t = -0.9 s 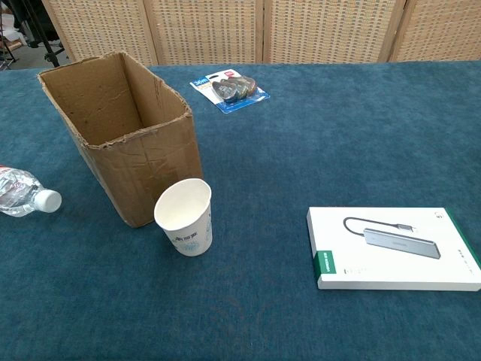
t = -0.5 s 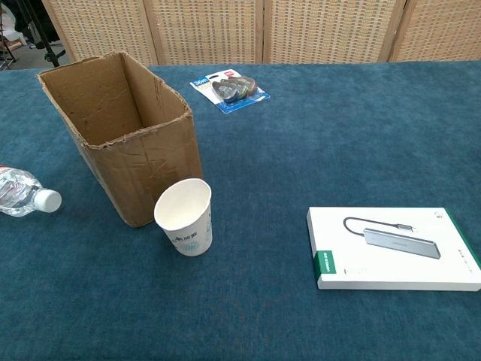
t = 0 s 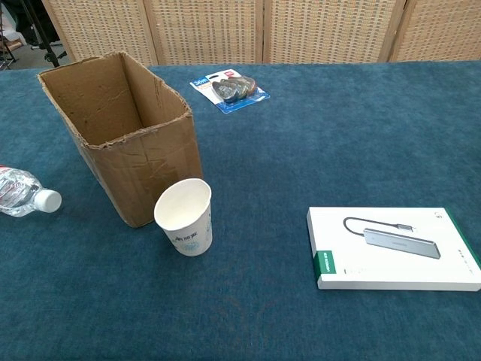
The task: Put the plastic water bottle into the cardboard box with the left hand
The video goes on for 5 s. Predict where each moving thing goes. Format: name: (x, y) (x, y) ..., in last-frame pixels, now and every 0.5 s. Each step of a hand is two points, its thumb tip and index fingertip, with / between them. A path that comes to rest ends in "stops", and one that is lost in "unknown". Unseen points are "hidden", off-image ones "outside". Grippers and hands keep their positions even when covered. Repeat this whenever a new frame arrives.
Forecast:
clear plastic water bottle: (5, 189) (5, 189) (5, 189) (5, 189) (5, 189) (5, 189) (5, 189) (9, 187) (1, 161) (0, 83) (24, 16)
left robot hand: outside outside outside outside outside outside (0, 205)/(24, 167) (0, 205)/(20, 168) (0, 180)/(4, 141) outside (17, 11)/(36, 0)

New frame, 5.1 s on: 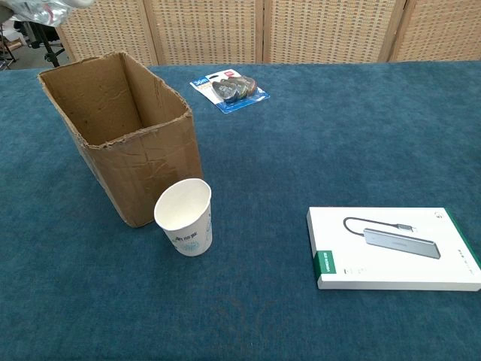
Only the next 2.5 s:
clear plastic water bottle: (29, 2) (92, 33) (95, 41) (131, 81) (143, 135) (143, 135)
left robot hand: (17, 11)/(36, 0) (90, 62)/(107, 8) (92, 68)/(112, 15) (93, 76)/(123, 17) (79, 60)/(111, 1) outside

